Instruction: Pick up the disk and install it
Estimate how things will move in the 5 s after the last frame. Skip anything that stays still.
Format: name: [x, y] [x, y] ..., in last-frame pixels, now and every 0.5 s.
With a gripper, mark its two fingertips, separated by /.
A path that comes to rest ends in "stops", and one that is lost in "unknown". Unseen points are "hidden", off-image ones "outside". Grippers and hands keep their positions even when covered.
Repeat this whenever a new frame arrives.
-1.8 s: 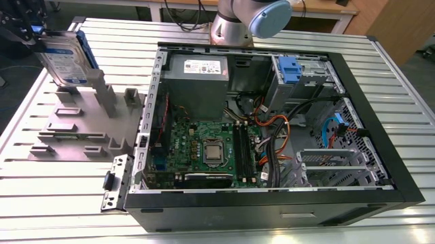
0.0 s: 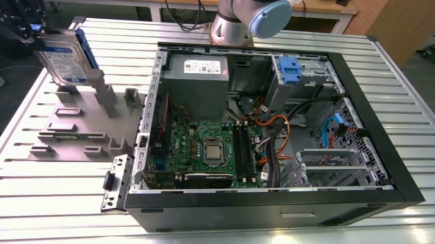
gripper: [46, 40]/[40, 48] [45, 39]/[39, 47] [44, 38]/[38, 46] [44, 37]/[38, 45] [43, 36]/[37, 45] [43, 36]/[37, 45] [43, 36]/[37, 44] [42, 35]/[36, 43] stops

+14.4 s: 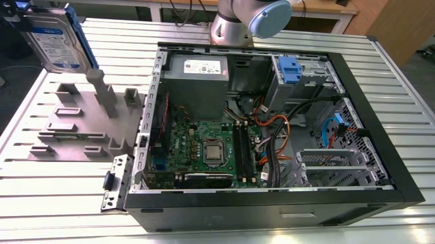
gripper: [34, 21]/[27, 29] [34, 20]/[27, 29] [33, 19]/[26, 28] [33, 18]/[26, 27] [32, 17]/[25, 26] [31, 16]/[24, 25] [31, 15]/[24, 24] [30, 14]/[23, 23] stops

